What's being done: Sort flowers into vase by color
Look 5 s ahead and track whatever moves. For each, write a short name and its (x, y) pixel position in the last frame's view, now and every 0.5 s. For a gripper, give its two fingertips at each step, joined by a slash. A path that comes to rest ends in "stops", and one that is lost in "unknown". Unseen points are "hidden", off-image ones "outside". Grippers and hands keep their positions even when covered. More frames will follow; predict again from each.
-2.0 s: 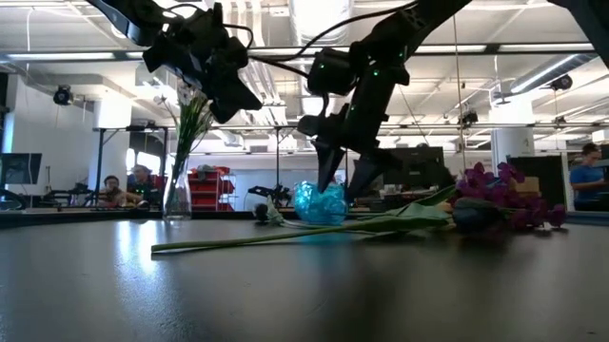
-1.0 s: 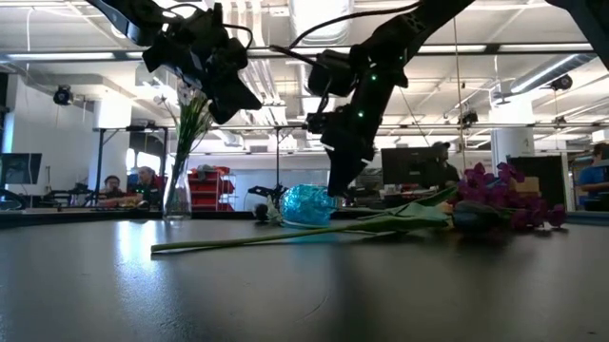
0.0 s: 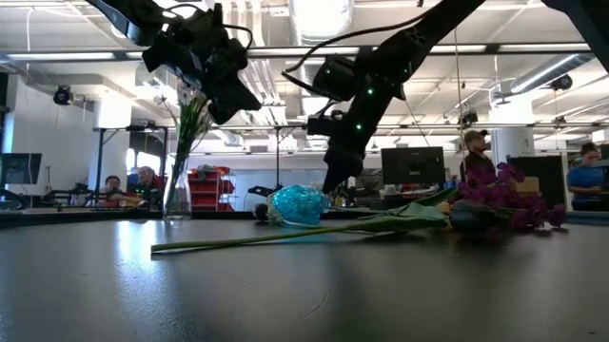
blue textured glass vase: (300, 205) (297, 205) (293, 200) (289, 196) (299, 193) (312, 190) (317, 189) stops
robot's left gripper: (258, 106)/(258, 106) (258, 106)/(258, 106) (258, 106)/(258, 106) (257, 100)/(257, 100) (258, 96)/(258, 96) (258, 94)/(258, 94) (258, 94)/(258, 94) (257, 93)/(257, 93) (258, 90)/(258, 90) (264, 78)/(264, 78) (270, 78)/(270, 78)
robot's right gripper: (325, 191)/(327, 185) (320, 190)/(321, 187) (312, 197)/(314, 193) (302, 181)/(302, 181) (314, 163)/(314, 163) (315, 146)/(315, 147) (349, 123)/(350, 123) (410, 161)/(418, 166) (427, 192)/(440, 198) (426, 149)/(426, 149) (412, 100)/(413, 101)

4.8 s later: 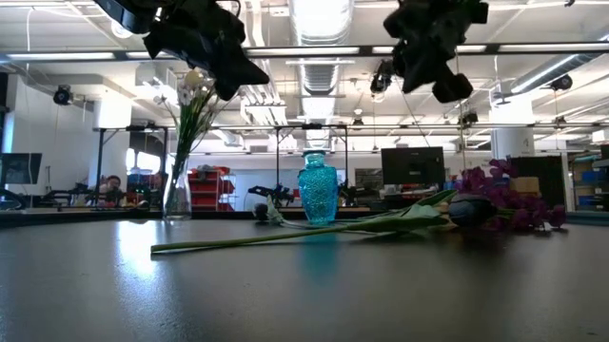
purple flower bunch: (470, 195) (470, 195) (470, 195) (443, 138) (415, 68) (399, 56) (395, 49) (386, 47) (374, 50) (345, 54) (313, 60)
purple flower bunch: (495, 209) (495, 209) (495, 209) (462, 179) (432, 127) (415, 109) (413, 104) (413, 98) (419, 94) (405, 143) (383, 209)
robot's left gripper: (268, 79)/(268, 79) (273, 78)/(273, 78) (273, 79)/(273, 79) (273, 80)/(273, 80) (276, 76)/(276, 76) (300, 72)/(302, 73) (340, 81)/(341, 86) (350, 90)/(350, 92) (345, 101)/(345, 101) (335, 87)/(335, 87) (316, 95)/(316, 95)
robot's right gripper: (406, 92)/(406, 92) (421, 152)/(430, 158) (432, 206)/(443, 210) (415, 147)/(415, 147) (396, 78)/(396, 78) (383, 63)/(383, 63) (382, 55)/(382, 55) (379, 49)/(379, 49) (381, 46)/(386, 59) (402, 24)/(407, 42) (403, 26)/(407, 40)

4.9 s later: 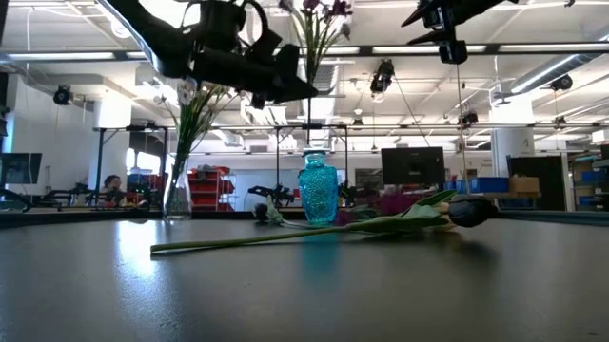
purple flower bunch: (313, 56) (312, 78) (322, 123) (319, 122) (316, 121) (313, 120) (311, 120) (310, 121) (312, 121) stops
purple flower bunch: (383, 209) (383, 210) (383, 210) (383, 210) (383, 210) (383, 210) (383, 210) (388, 199) (416, 140) (443, 81) (455, 41)
robot's left gripper: (317, 92)/(317, 92) (320, 116)/(320, 116) (320, 120)/(325, 117) (314, 121)/(319, 118) (276, 113)/(281, 108) (236, 95)/(237, 89) (235, 81)/(235, 78) (236, 74)/(236, 72) (234, 66)/(234, 64) (240, 53)/(239, 51) (304, 0)/outside
robot's right gripper: (403, 26)/(407, 41) (403, 29)/(407, 43) (403, 34)/(408, 50) (403, 34)/(408, 50) (406, 32)/(412, 48) (392, 91)/(401, 106) (363, 175)/(377, 185) (373, 212)/(380, 216) (418, 155)/(418, 155) (458, 61)/(458, 61) outside

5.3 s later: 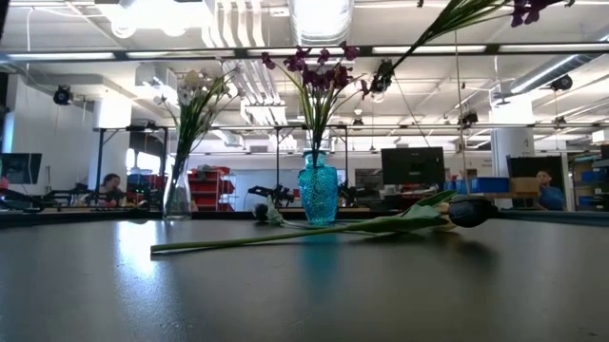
purple flower bunch: (462, 17) (457, 15) (455, 10) (453, 6) (421, 10) (385, 9) (351, 5) (316, 2) (326, 3) (317, 4) (330, 4)
robot's left gripper: outside (407, 18)/(415, 22) (409, 22)/(418, 28) (417, 25)/(421, 27) (423, 19)/(423, 19) outside outside outside outside outside outside

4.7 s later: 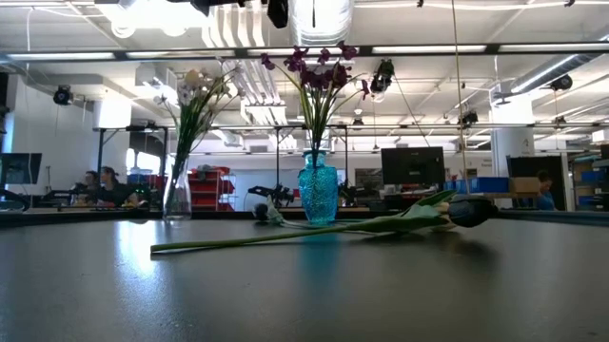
purple flower bunch: (314, 4) (341, 4) (343, 15) (326, 64) (318, 83) (316, 104) (315, 118) stops
robot's left gripper: outside outside (266, 12)/(266, 1) (241, 24)/(242, 14) (243, 32)/(245, 22) (244, 34)/(246, 24) (244, 35)/(245, 25) (247, 41)/(249, 31) (246, 46)/(248, 38) stops
robot's right gripper: outside outside (337, 21)/(337, 21) (316, 57)/(316, 57) (310, 72)/(310, 72) (307, 93)/(307, 94) (310, 85)/(311, 93) (330, 58)/(332, 67) (378, 37)/(380, 44) (405, 131)/(406, 133) (390, 185)/(399, 194)

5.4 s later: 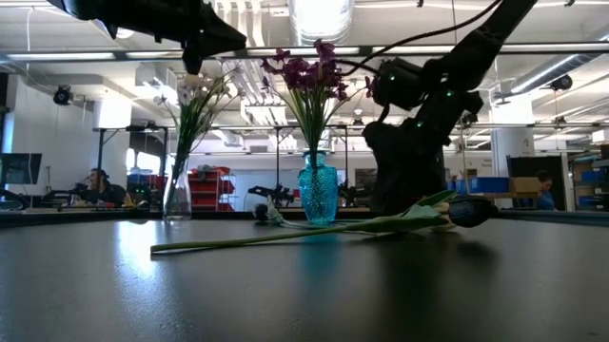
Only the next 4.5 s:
dark blue tulip: (420, 212) (424, 212) (442, 204) (445, 202) (459, 172) (464, 107) (447, 56) (420, 30) (392, 3) (389, 5)
cream tulip with long green stem: (324, 229) (335, 229) (371, 228) (373, 228) (396, 227) (405, 226) stops
robot's left gripper: (246, 45)/(247, 41) (244, 42)/(245, 38) (243, 41)/(244, 37) (243, 40)/(244, 37) (241, 42)/(242, 39) (241, 43)/(241, 41) (255, 15)/(255, 13) outside outside (398, 4)/(397, 6)
robot's right gripper: (373, 206)/(384, 214) (376, 223)/(378, 224) (382, 211)/(382, 212) (390, 205)/(391, 205) (416, 189)/(417, 189) (410, 143)/(411, 143) (421, 55)/(422, 55) outside/(409, 0) outside outside

